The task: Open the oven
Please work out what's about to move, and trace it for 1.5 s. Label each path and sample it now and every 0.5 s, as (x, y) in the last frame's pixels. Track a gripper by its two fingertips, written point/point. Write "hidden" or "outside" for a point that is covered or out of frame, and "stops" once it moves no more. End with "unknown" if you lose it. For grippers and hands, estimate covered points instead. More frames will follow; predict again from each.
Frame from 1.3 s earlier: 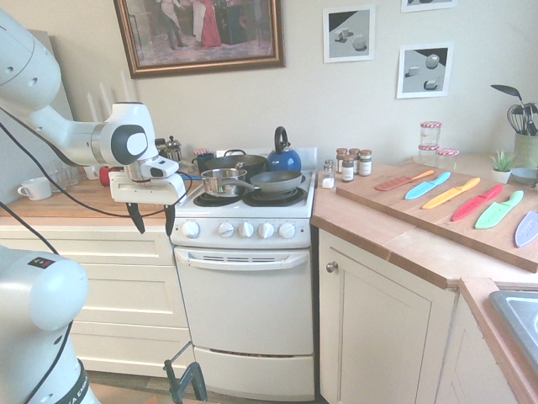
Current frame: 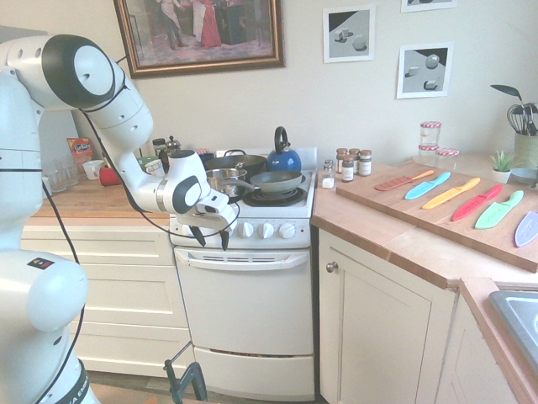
robot gripper: (203, 246)/(224, 250) (215, 256)/(236, 260) (223, 264)/(245, 265) (224, 268)/(249, 268)

